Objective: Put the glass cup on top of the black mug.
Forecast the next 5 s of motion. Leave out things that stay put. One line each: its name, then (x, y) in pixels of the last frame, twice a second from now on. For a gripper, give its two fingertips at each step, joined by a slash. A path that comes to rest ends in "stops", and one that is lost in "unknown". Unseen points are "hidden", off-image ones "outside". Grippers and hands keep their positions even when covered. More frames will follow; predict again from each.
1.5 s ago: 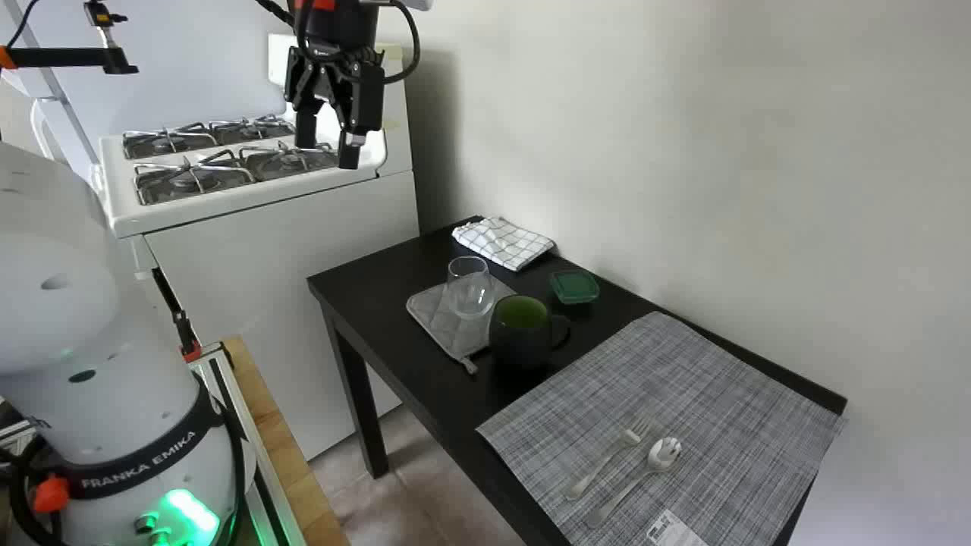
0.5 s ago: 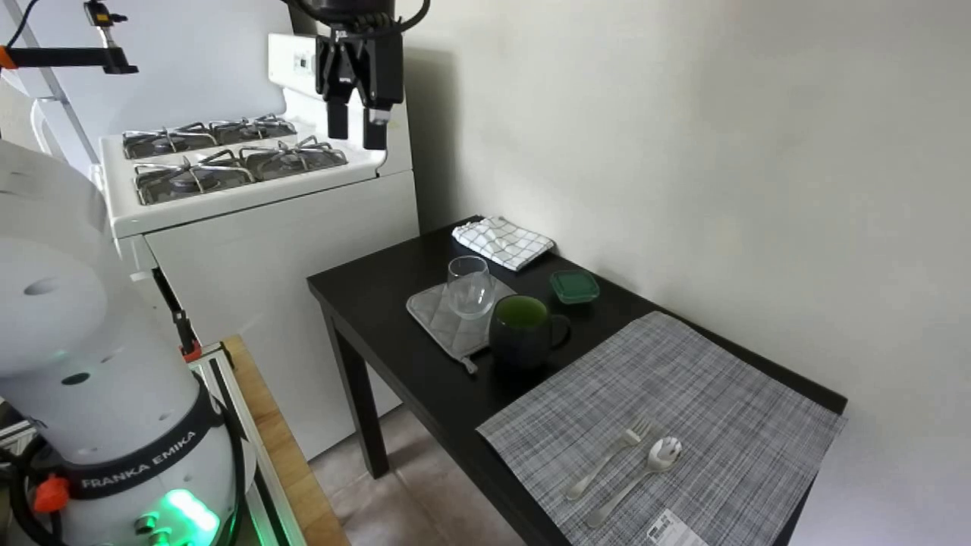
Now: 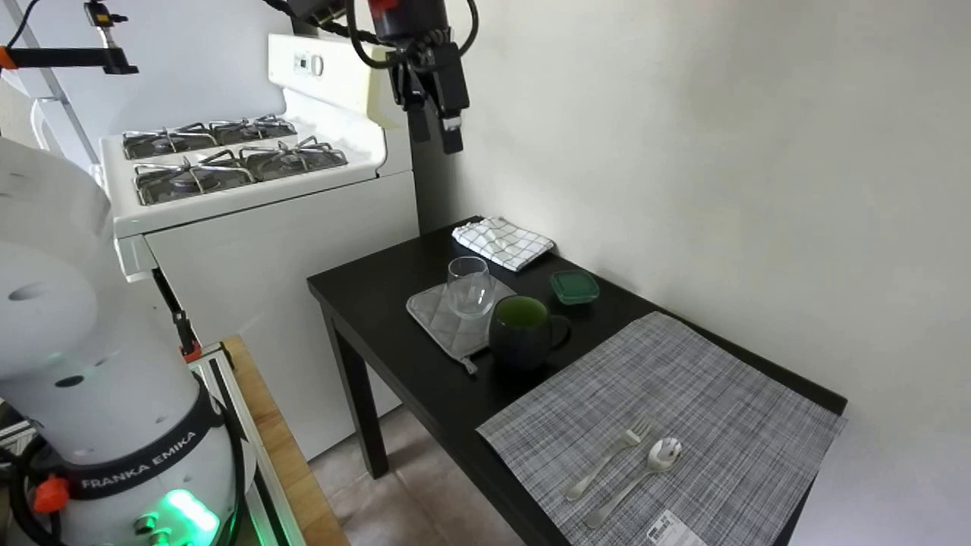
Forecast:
clear glass cup: (469, 287) (469, 287) (469, 287) (469, 287) (469, 287) (469, 287) (469, 287) (469, 287) (469, 287) (467, 286) (473, 266)
gripper: (456, 152)/(425, 143) (455, 184)/(428, 166) (461, 203)/(436, 181) (479, 246)/(455, 221) (472, 271)/(450, 244) (473, 285)/(452, 258) (477, 294)/(456, 266) (482, 295)/(463, 271) (478, 293)/(471, 284) (475, 292)/(474, 291) (483, 279)/(482, 277)

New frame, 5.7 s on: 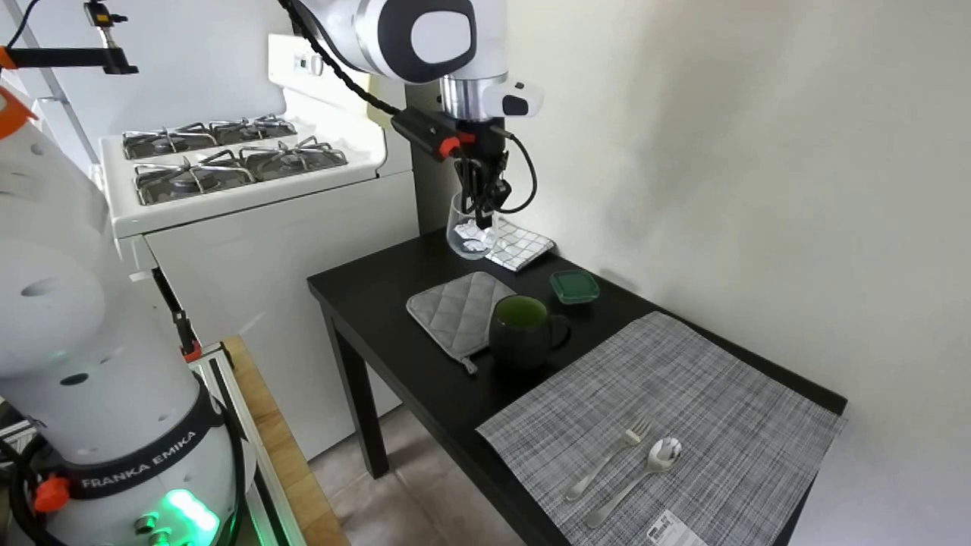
clear glass cup: (470, 226) (487, 239) (506, 263) (519, 275) (522, 277) (524, 279) (520, 281) (520, 283) stops
gripper: (486, 228)/(484, 227) (504, 237)/(502, 236) (526, 262)/(524, 262) (540, 273)/(538, 272) (544, 278)/(542, 277) (542, 279)/(540, 278) (538, 280)/(536, 279) (537, 281)/(535, 280) (536, 285)/(535, 284) (534, 290)/(533, 289) (537, 296)/(527, 290)

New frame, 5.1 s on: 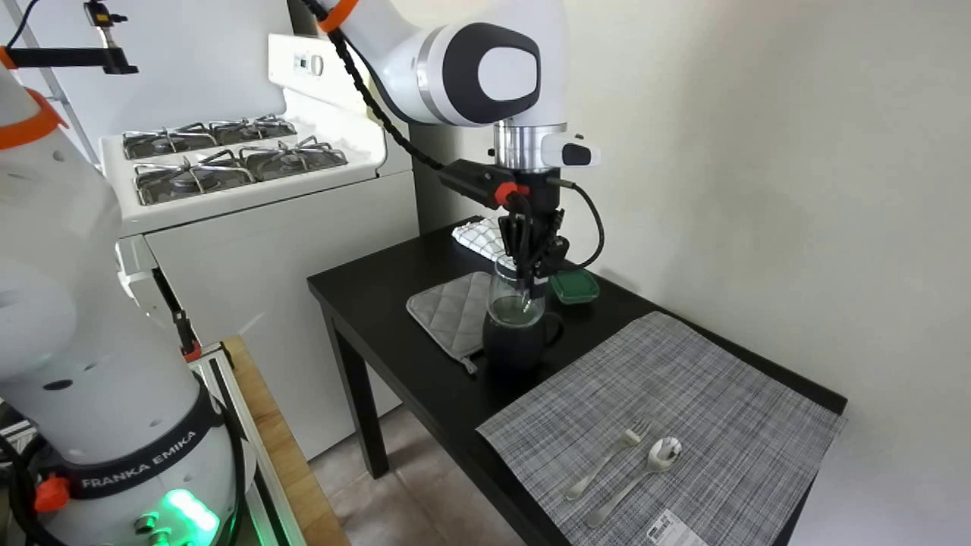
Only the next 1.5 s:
gripper: (538, 297)/(526, 289) (552, 290)/(521, 270) (565, 233)/(527, 218) (560, 160)/(522, 154)

